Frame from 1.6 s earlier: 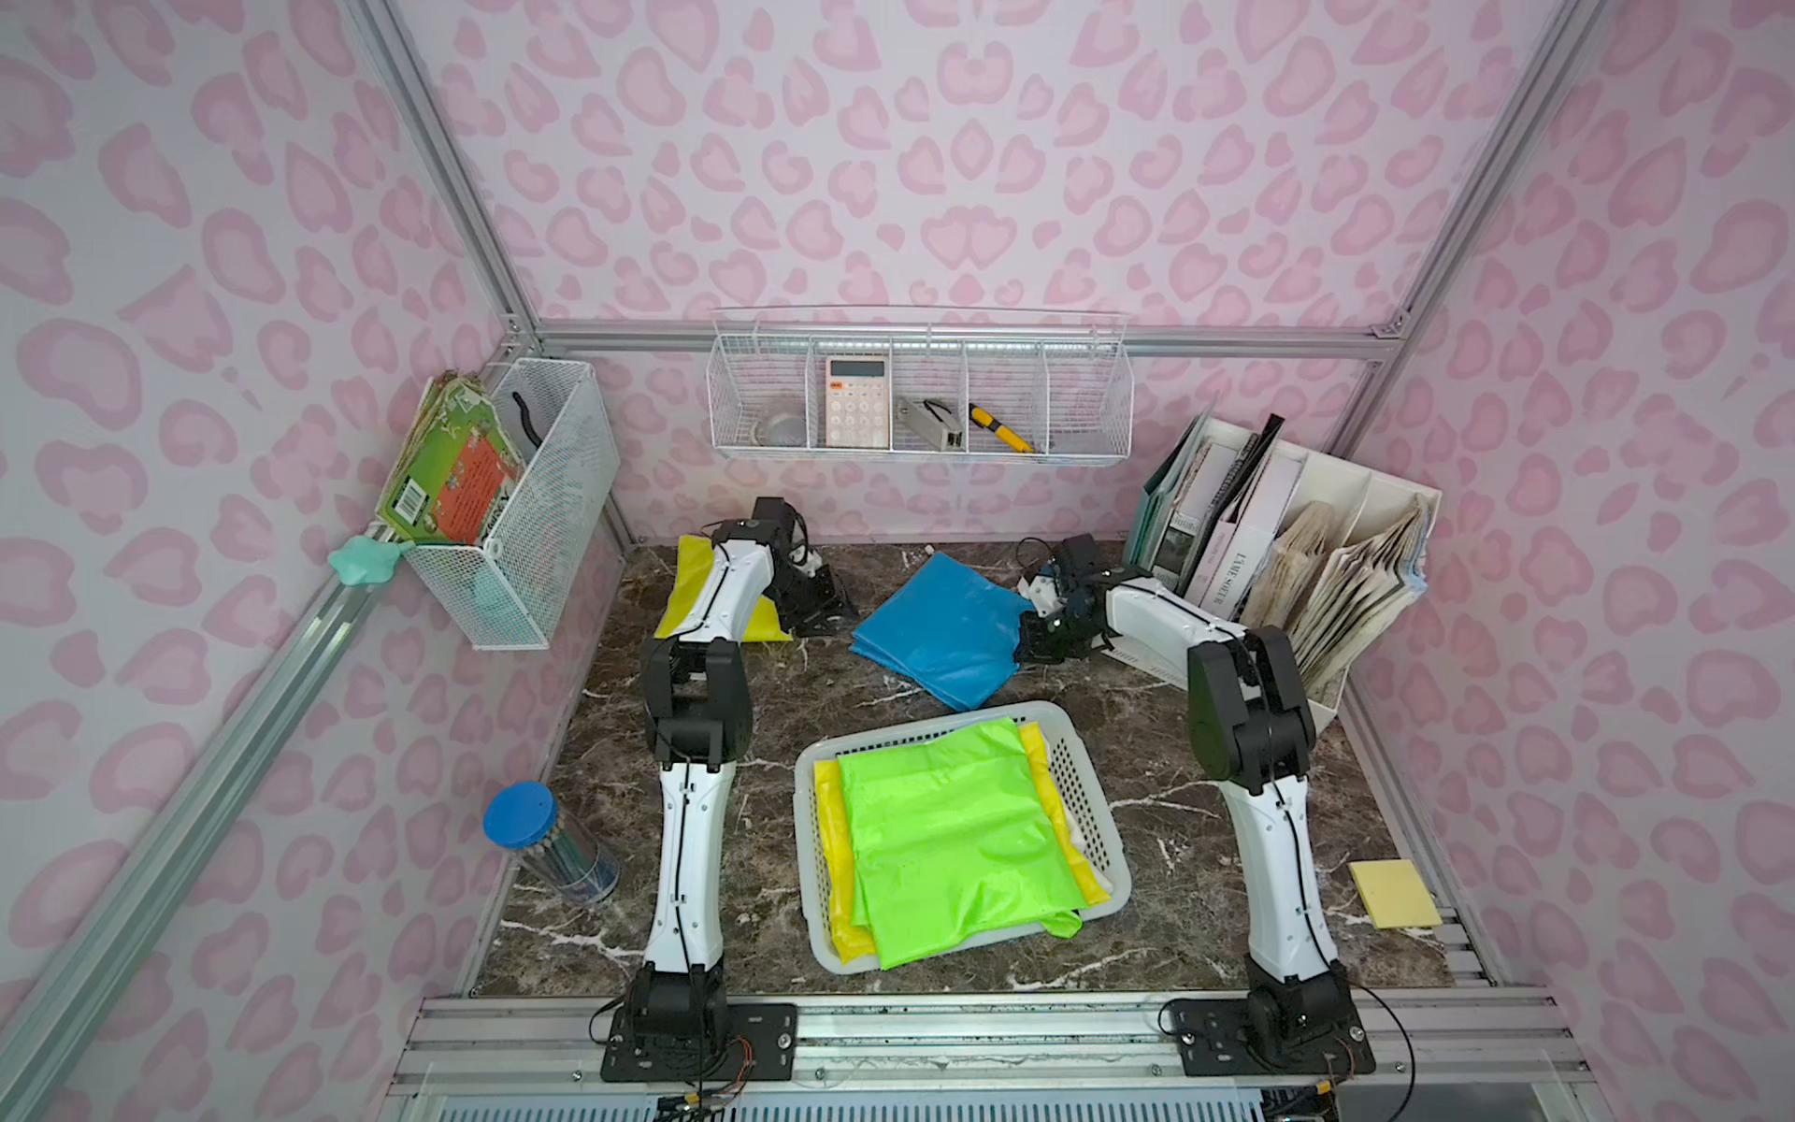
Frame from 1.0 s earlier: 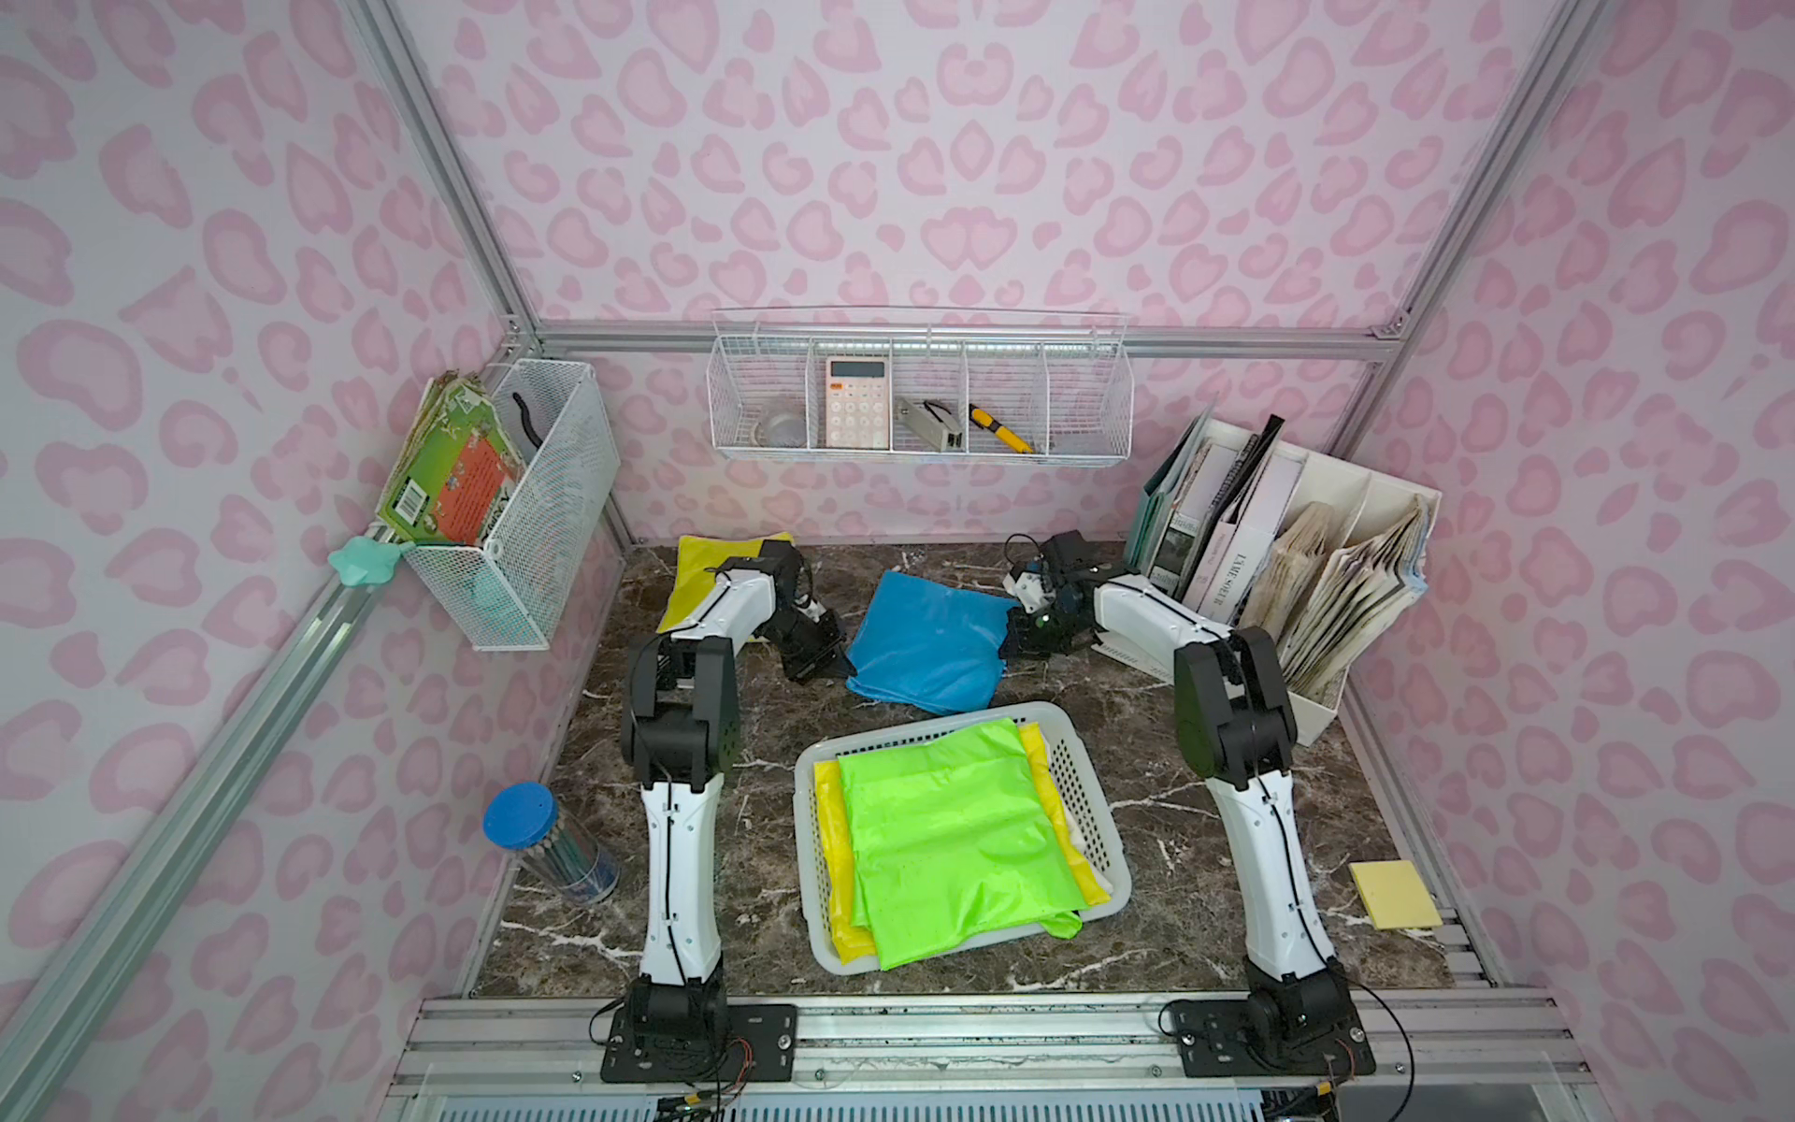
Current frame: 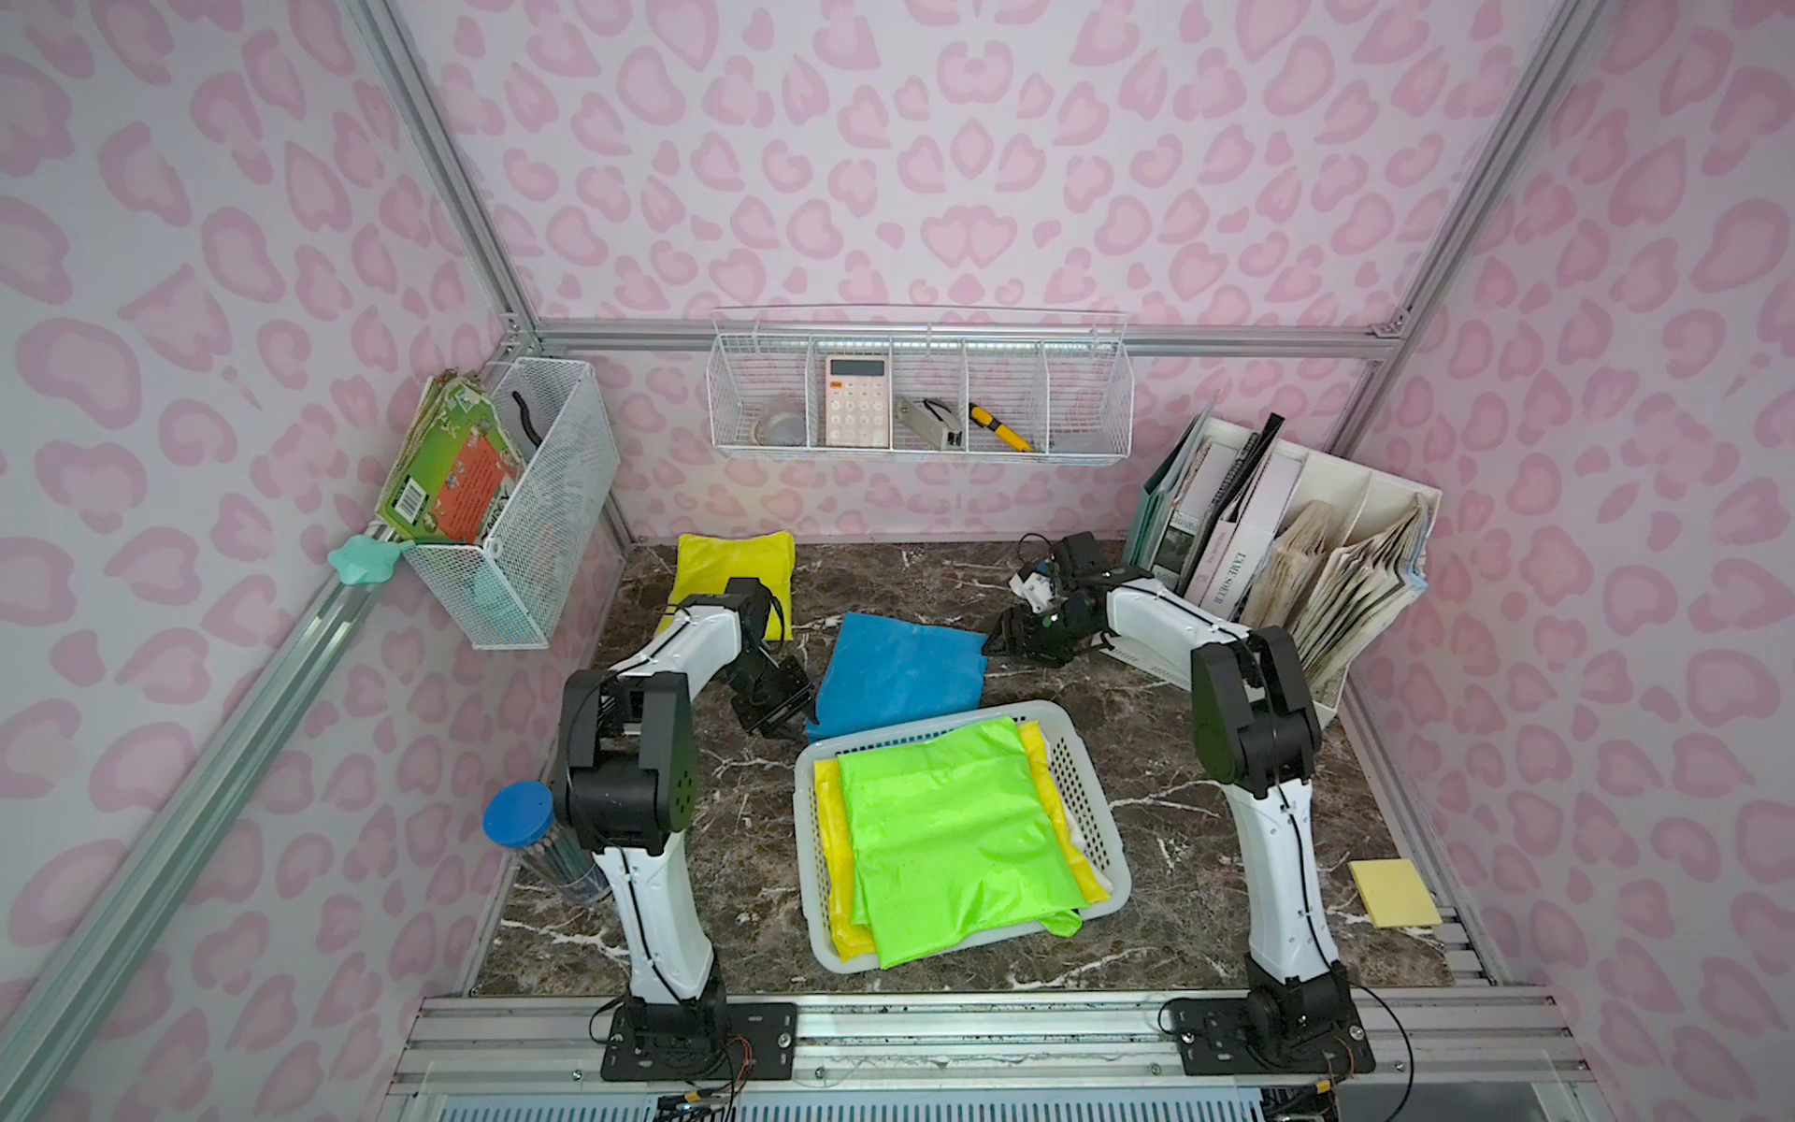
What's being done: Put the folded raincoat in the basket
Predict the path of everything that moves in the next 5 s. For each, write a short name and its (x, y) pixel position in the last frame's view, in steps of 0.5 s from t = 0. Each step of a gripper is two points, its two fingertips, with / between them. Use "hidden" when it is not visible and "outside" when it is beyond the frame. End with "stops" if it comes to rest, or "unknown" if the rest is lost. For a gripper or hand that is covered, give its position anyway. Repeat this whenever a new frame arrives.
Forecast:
blue folded raincoat: (900, 679) (909, 669) (914, 662) (908, 662) (913, 660) (913, 659) (906, 650) (890, 632) (895, 694) (935, 820) (941, 832)
robot's left gripper: (798, 736)/(817, 721) (766, 715)/(789, 699) (785, 713)/(807, 697) (812, 706)/(831, 688) (816, 703)/(835, 683) (846, 689)/(861, 670) (842, 657)/(843, 655) (818, 629)/(820, 628) (813, 703)/(815, 701) (850, 835)/(852, 833) (858, 854)/(860, 852)
robot's right gripper: (983, 652)/(1010, 660) (958, 644)/(965, 647) (961, 614)/(981, 623) (963, 640)/(979, 645) (971, 638)/(972, 639) (971, 640)/(972, 640) (965, 630)/(966, 630) (953, 595)/(954, 596) (961, 649)/(962, 649) (1017, 780)/(1018, 780) (1020, 801)/(1021, 801)

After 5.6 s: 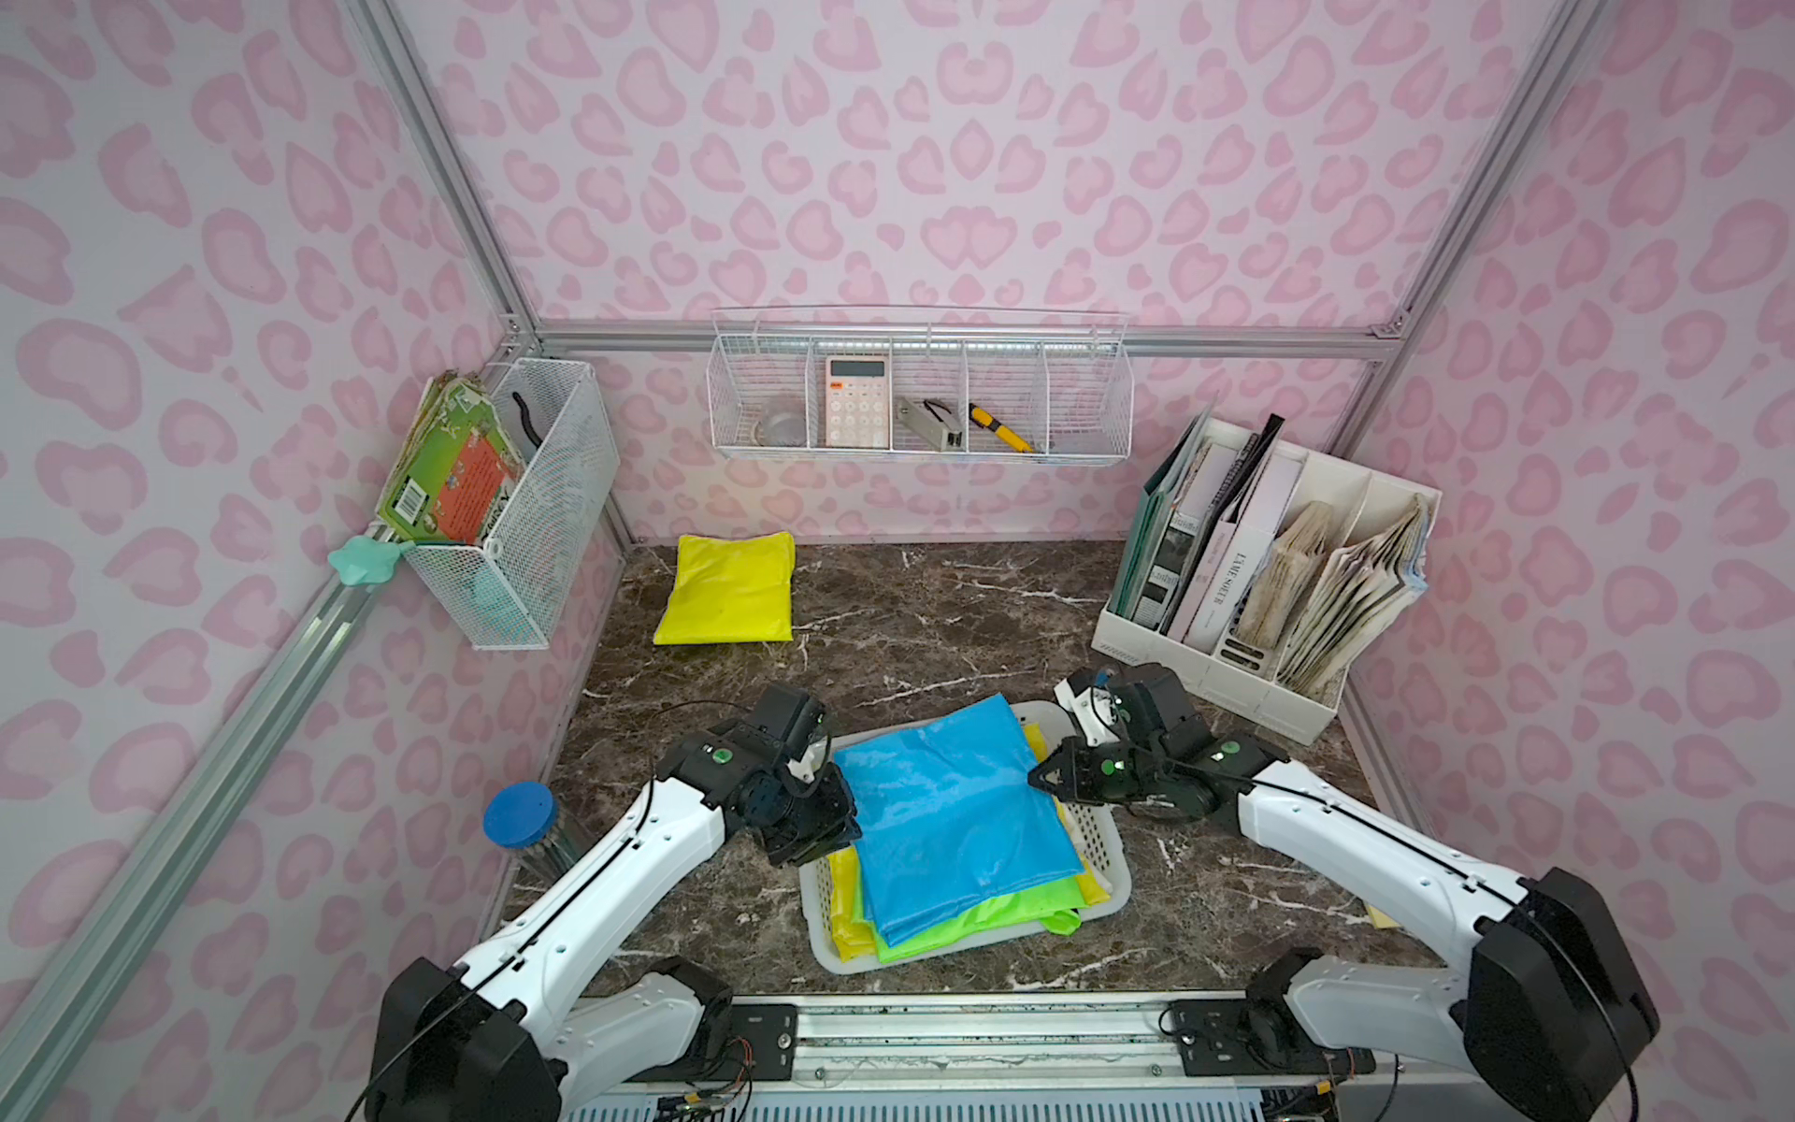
yellow folded raincoat: (729, 589) (729, 589) (729, 589) (729, 589) (729, 589) (729, 589) (736, 592) (744, 597) (746, 598) (755, 598) (767, 616)
robot's left gripper: (849, 841)/(861, 833) (846, 858)/(856, 851) (878, 834)/(879, 833) (896, 887)/(897, 886) (814, 709)/(837, 693) (758, 618)/(769, 609) (729, 644)/(738, 634) (822, 645)/(832, 635) (729, 629)/(738, 619) (746, 646)/(755, 636) (821, 620)/(834, 607)
robot's right gripper: (1030, 779)/(1032, 779) (1031, 805)/(1034, 805) (1014, 787)/(1029, 787) (1000, 858)/(1008, 858) (977, 727)/(1002, 727) (1001, 752)/(1025, 751) (1005, 758)/(1029, 758) (1006, 758)/(1029, 757) (1006, 764)/(1030, 764) (1004, 765)/(1027, 766) (979, 720)/(1007, 721)

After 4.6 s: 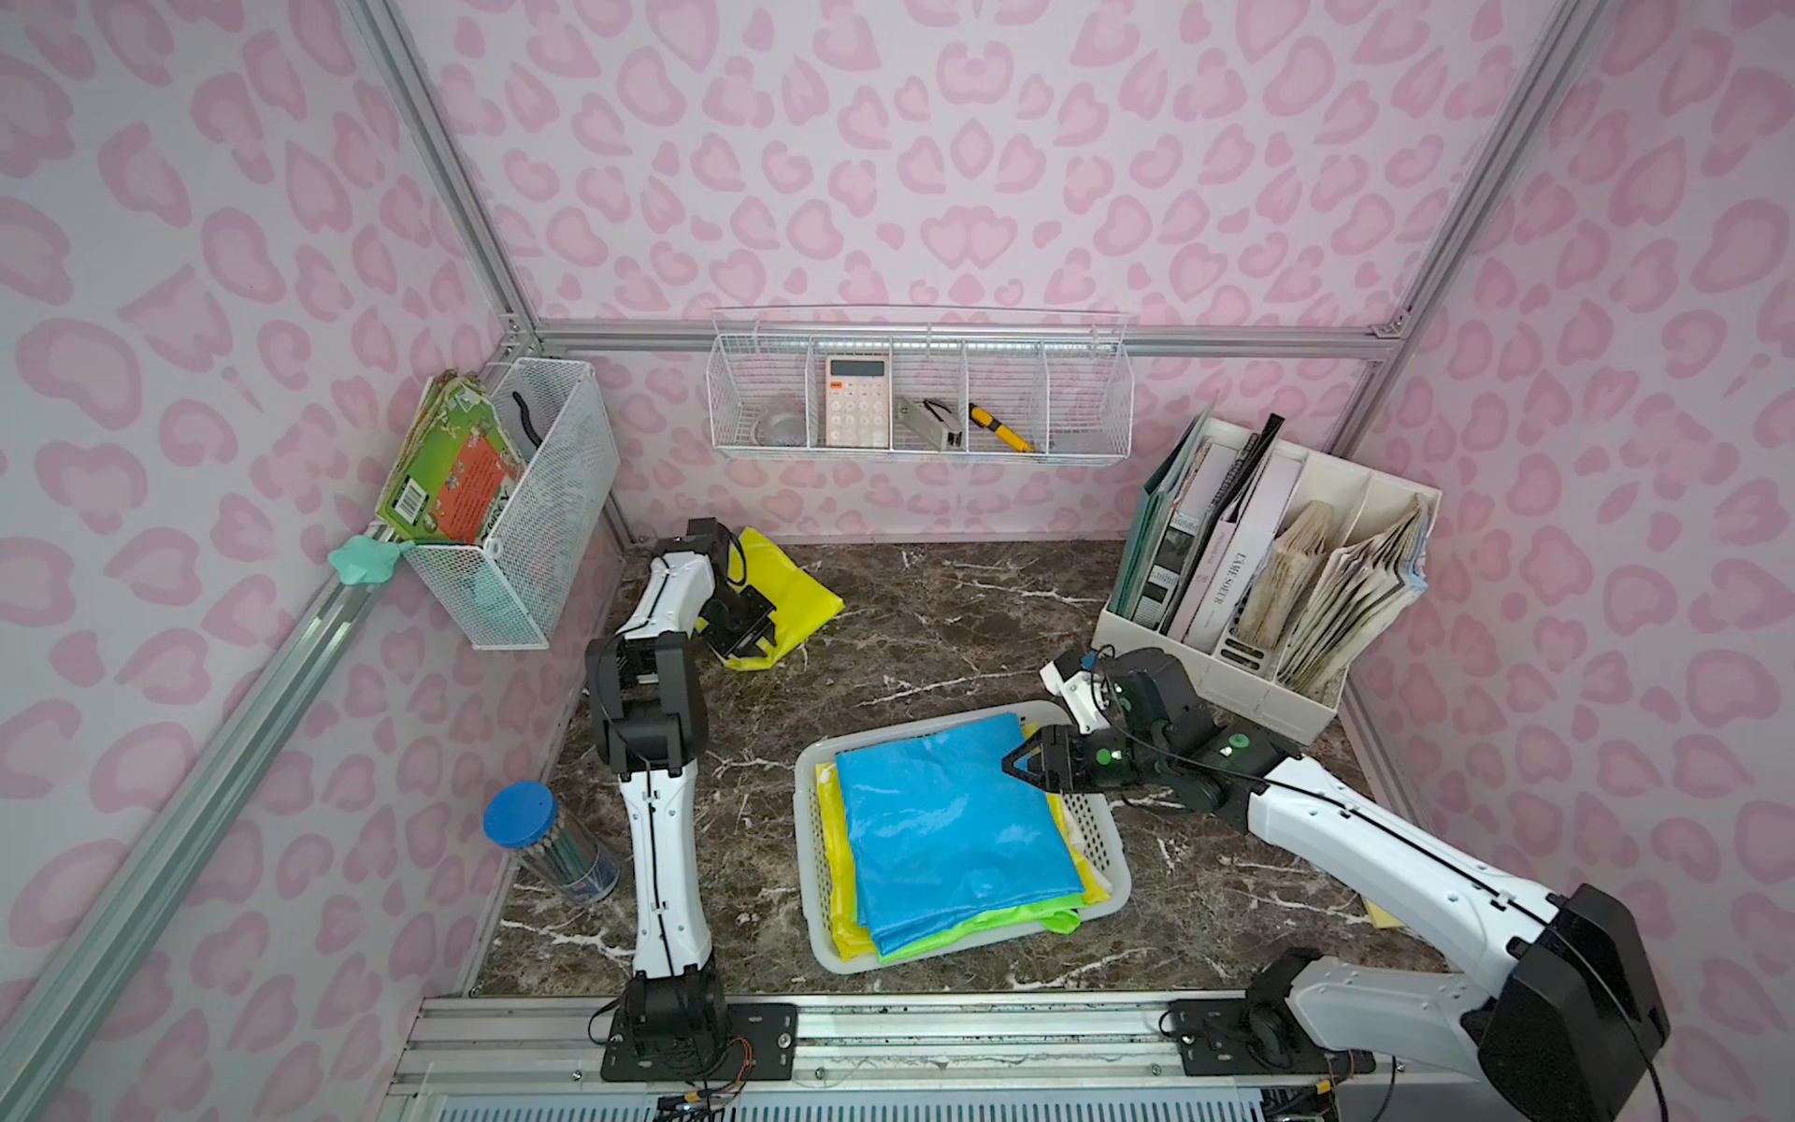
yellow folded raincoat: (760, 600) (768, 620) (771, 617) (814, 640) (835, 659) (825, 659) (867, 641) (906, 654) (909, 657) (909, 659) (899, 639)
robot's left gripper: (768, 655)/(777, 645) (807, 613)/(820, 600) (739, 637)/(750, 624) (828, 684)/(840, 672) (812, 650)/(824, 638) (769, 679)/(781, 666) (780, 682)/(791, 668) (815, 677)/(830, 658) (819, 694)/(836, 673) (848, 683)/(857, 669) (837, 669)/(838, 667)
robot's right gripper: (1003, 765)/(1027, 766) (964, 698)/(992, 700) (892, 642)/(921, 645) (909, 628)/(937, 636) (916, 630)/(942, 639) (880, 647)/(895, 655) (923, 630)/(924, 630) (966, 644)/(967, 645) stops

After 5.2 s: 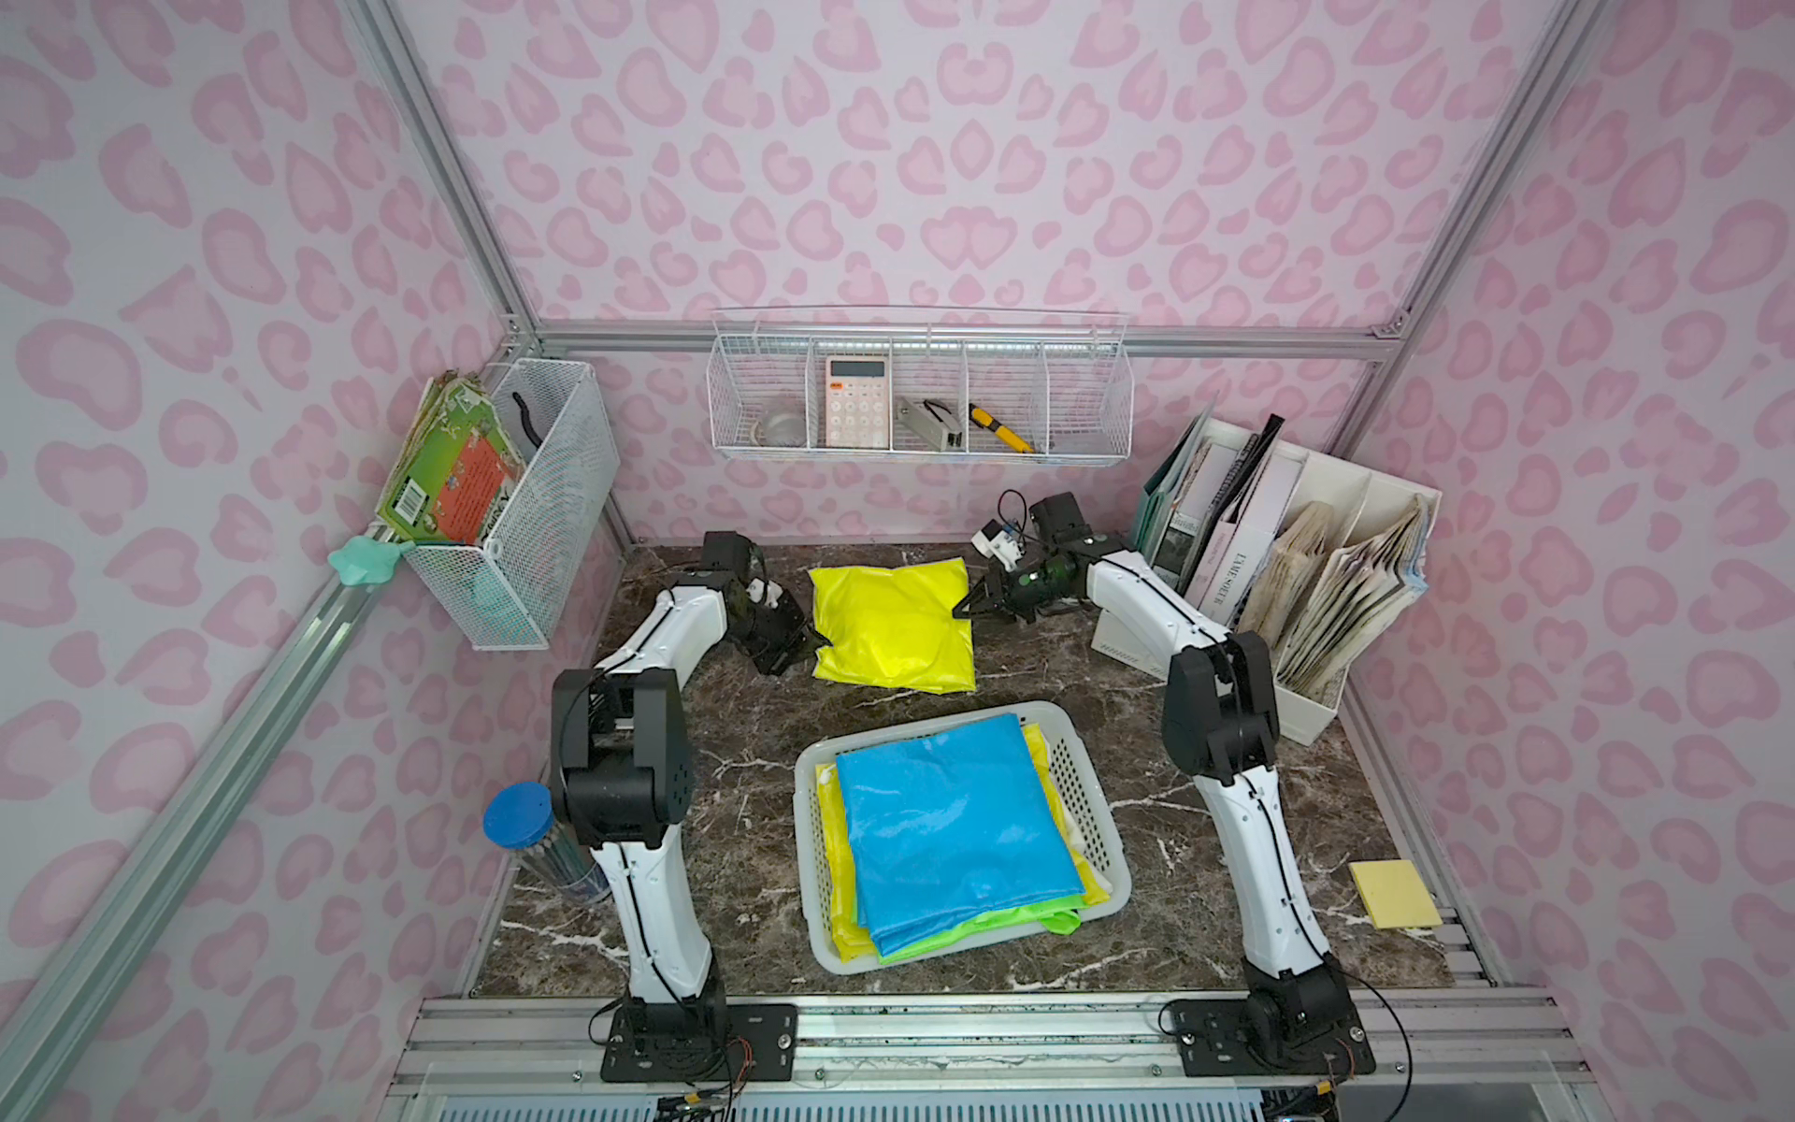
yellow folded raincoat: (892, 626) (878, 634) (936, 778) (956, 827) stops
robot's left gripper: (828, 646)/(829, 644) (810, 663)/(811, 662) (865, 838)/(867, 837) (867, 884)/(877, 876) (849, 876)/(857, 871) (909, 892)/(910, 892) (896, 912)/(901, 910) (926, 809)/(927, 809) (893, 883)/(894, 882) (903, 825)/(904, 824) (892, 793)/(893, 793)
robot's right gripper: (956, 612)/(957, 613) (945, 617)/(946, 618) (1003, 745)/(1004, 745) (1025, 794)/(1026, 794) (1030, 788)/(1031, 788) (1031, 792)/(1032, 792) (1027, 783)/(1046, 785) (956, 768)/(964, 769) (991, 759)/(992, 760) (990, 730)/(991, 730) (995, 807)/(995, 807)

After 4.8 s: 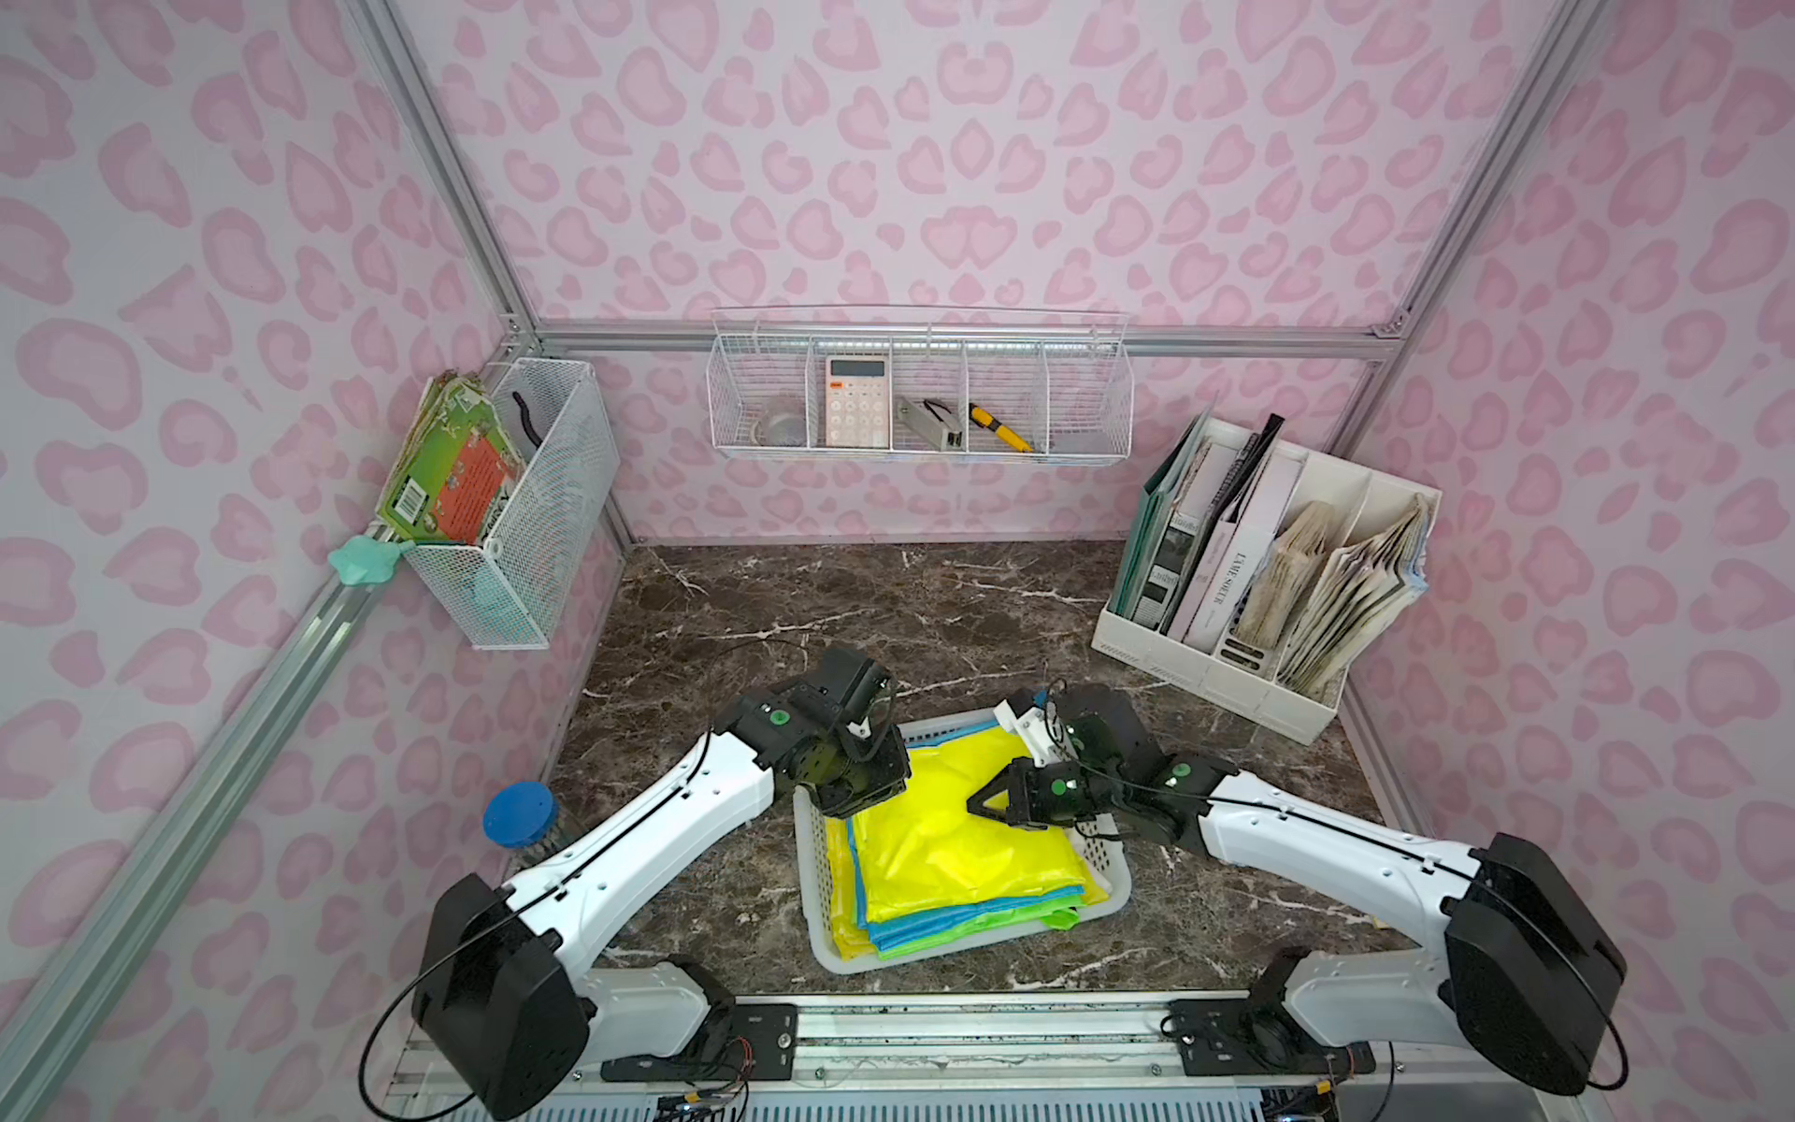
blue folded raincoat: (954, 833) (954, 833) (954, 833) (954, 833) (955, 830) (970, 783) (966, 755) (942, 757) stops
yellow folded raincoat: (956, 825) (984, 816) (979, 816) (951, 827) (952, 824) (970, 778) (966, 746) (942, 749) stops
white plastic basket: (959, 836) (959, 836) (959, 836) (959, 836) (960, 833) (976, 786) (972, 757) (951, 757) stops
green folded raincoat: (956, 841) (956, 841) (956, 841) (956, 841) (957, 838) (973, 792) (968, 763) (945, 766) stops
robot's left gripper: (903, 788)/(904, 787) (854, 791)/(866, 785) (794, 845)/(821, 830) (794, 868)/(817, 854) (790, 878)/(811, 865) (831, 823)/(844, 816) (817, 781)/(841, 770) (758, 739)/(806, 713) (671, 753)/(720, 733) (683, 713)/(724, 701) (685, 701)/(731, 691)
robot's right gripper: (969, 806)/(969, 806) (1060, 739)/(1067, 741) (1048, 775)/(1065, 776) (1019, 804)/(1041, 804) (1074, 742)/(1104, 746) (1091, 758)/(1120, 764) (1080, 788)/(1101, 793) (1106, 728)/(1139, 738) (1217, 722)/(1264, 738) (1235, 714)/(1295, 735) (1230, 719)/(1290, 732)

